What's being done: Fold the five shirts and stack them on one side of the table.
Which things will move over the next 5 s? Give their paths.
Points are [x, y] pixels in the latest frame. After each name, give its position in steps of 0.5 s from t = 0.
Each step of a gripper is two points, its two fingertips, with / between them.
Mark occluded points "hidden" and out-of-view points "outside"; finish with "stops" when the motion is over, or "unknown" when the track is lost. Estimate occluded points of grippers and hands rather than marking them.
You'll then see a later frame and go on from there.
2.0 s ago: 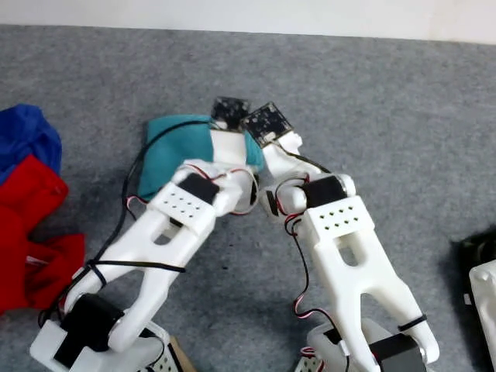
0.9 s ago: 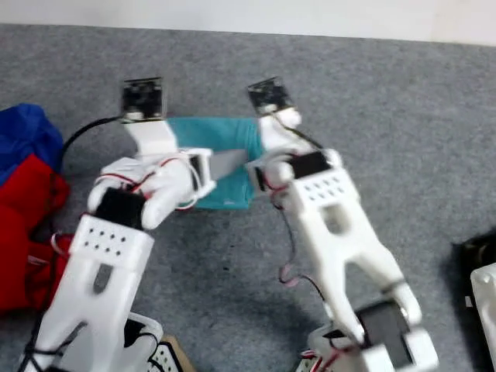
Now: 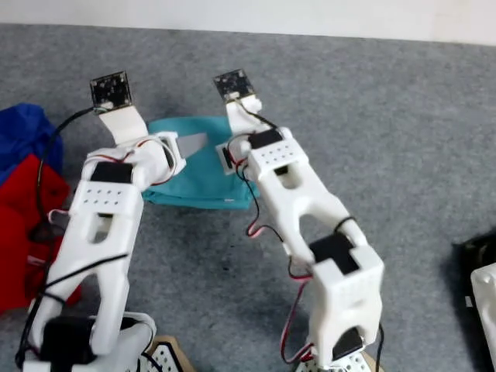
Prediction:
folded teal shirt: [201, 162] [201, 161] [206, 159] [213, 156] [331, 112] [426, 127] [477, 192] [490, 241] [491, 277] [491, 287] [491, 298]
left gripper: [143, 162]/[208, 137] [144, 162]/[206, 137] [144, 161]/[203, 133] [142, 160]/[198, 129] [142, 160]/[199, 131] [142, 160]/[200, 133] [142, 160]/[200, 133] [142, 162]/[200, 136] [144, 167]/[201, 141] stops
right gripper: [236, 149]/[260, 139] [239, 142]/[252, 137] [245, 128]/[253, 125] [252, 109]/[260, 106] [361, 73]/[369, 73] [458, 91]/[462, 93] outside outside outside outside outside

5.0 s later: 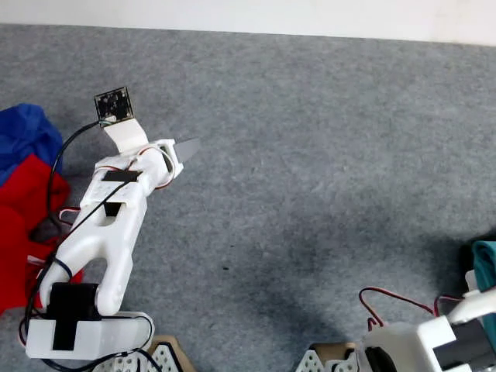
left gripper: [144, 167]/[201, 141] [91, 147]/[148, 117] [16, 158]/[65, 117] [2, 187]/[58, 164] [0, 215]/[59, 199] [3, 219]/[53, 205] [7, 216]/[46, 205] [11, 214]/[39, 205] [49, 182]/[73, 174] [43, 174]/[66, 164] [19, 202]/[54, 180]
right gripper: outside outside [395, 203]/[415, 202] [372, 236]/[394, 231] [348, 243]/[372, 236] [343, 243]/[368, 235] [342, 243]/[367, 235] [341, 243]/[366, 236] [339, 241]/[364, 234] stops

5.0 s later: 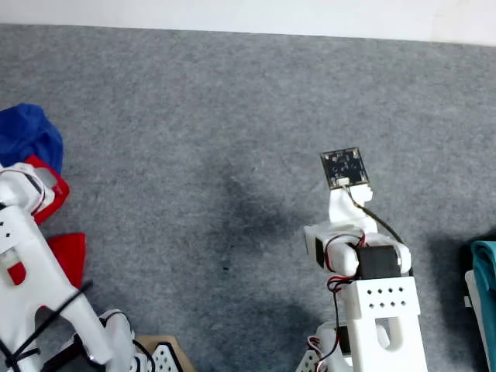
red shirt: [27, 239] [27, 239] [27, 239] [26, 240] [28, 234] [81, 196] [147, 151] [171, 141] [146, 168] [144, 169] [142, 170]
left gripper: [19, 202]/[54, 180] [12, 219]/[40, 198] [11, 221]/[40, 205] [10, 222]/[22, 215] [27, 196]/[33, 193] [72, 132]/[79, 129] [123, 60]/[131, 58] [120, 59]/[139, 54] [79, 124]/[113, 115] [100, 127]/[133, 121] [122, 130]/[153, 126]
right gripper: [337, 239]/[362, 233] [330, 239]/[355, 231] [328, 239]/[352, 231] [327, 239]/[352, 231] [327, 239]/[352, 231] [326, 240]/[351, 231] stops

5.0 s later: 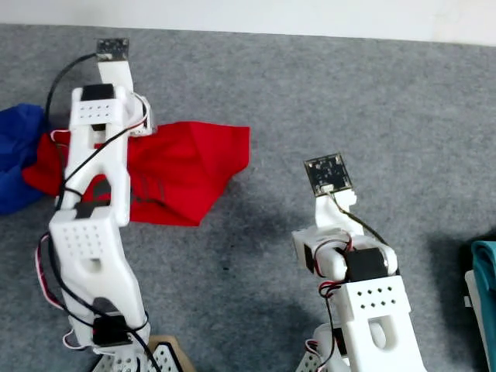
red shirt: [142, 170] [138, 168] [142, 158] [177, 117] [198, 84] [165, 133] [144, 138] [126, 143] [121, 143] [135, 138] [152, 136]
left gripper: [122, 130]/[153, 126] [128, 125]/[146, 122] [135, 108]/[143, 108] [153, 50]/[162, 50] [159, 0]/[171, 0] [111, 1]/[122, 0] [80, 5]/[91, 0] [52, 9]/[62, 3] [54, 13]/[63, 6] [58, 17]/[67, 11] [74, 36]/[83, 32]
right gripper: [323, 241]/[348, 232] [322, 241]/[347, 233] [322, 242]/[346, 233] [321, 241]/[346, 232] [317, 235]/[343, 226] [260, 215]/[306, 200] [220, 228]/[269, 196] [193, 208]/[233, 184] [182, 196]/[194, 188] [222, 166]/[228, 161] [267, 146]/[274, 142]

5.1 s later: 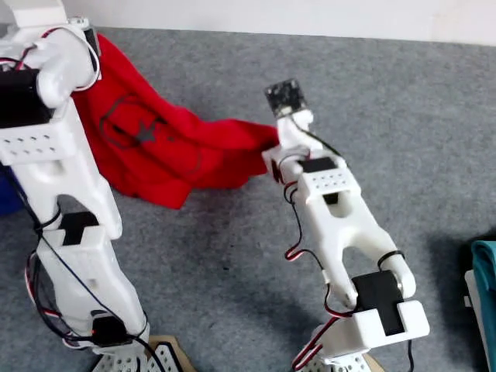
red shirt: [155, 136] [170, 121] [186, 107] [201, 93] [203, 127] [204, 161] [205, 195] [205, 205] [205, 209] stops
left gripper: [77, 40]/[86, 36] [81, 44]/[89, 40] [84, 47]/[92, 44] [87, 50]/[95, 48] [87, 101]/[95, 99] [87, 152]/[95, 150] [87, 203]/[95, 202] [77, 220]/[111, 206] [62, 198]/[109, 181] [97, 181]/[134, 181] [109, 182]/[143, 183]
right gripper: [277, 143]/[284, 139] [297, 121]/[304, 118] [318, 99]/[324, 96] [338, 77]/[345, 75] [328, 133]/[335, 130] [318, 189]/[325, 185] [308, 244]/[315, 240] [308, 248]/[325, 237] [310, 225]/[333, 213] [288, 208]/[310, 198] [280, 208]/[301, 199]

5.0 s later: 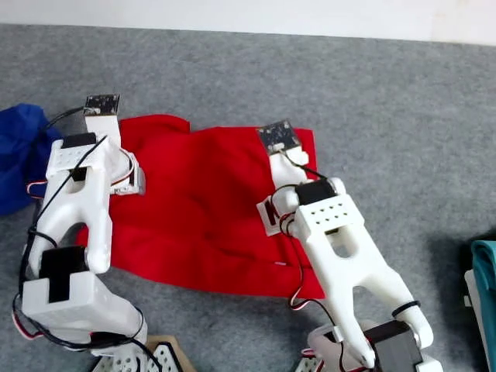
left gripper: [109, 182]/[143, 183] [116, 181]/[142, 182] [125, 182]/[146, 183] [128, 172]/[148, 173] [129, 172]/[158, 174] [132, 175]/[167, 178] [138, 176]/[173, 180] [145, 177]/[171, 181] [152, 179]/[166, 182] [153, 188]/[163, 190] [153, 193]/[161, 195]
right gripper: [280, 208]/[301, 199] [280, 214]/[301, 205] [281, 220]/[302, 210] [281, 221]/[302, 212] [288, 218]/[308, 210] [292, 215]/[313, 208] [292, 214]/[313, 206] [292, 214]/[313, 206] [291, 220]/[312, 211] [289, 236]/[310, 227] [288, 253]/[308, 243]

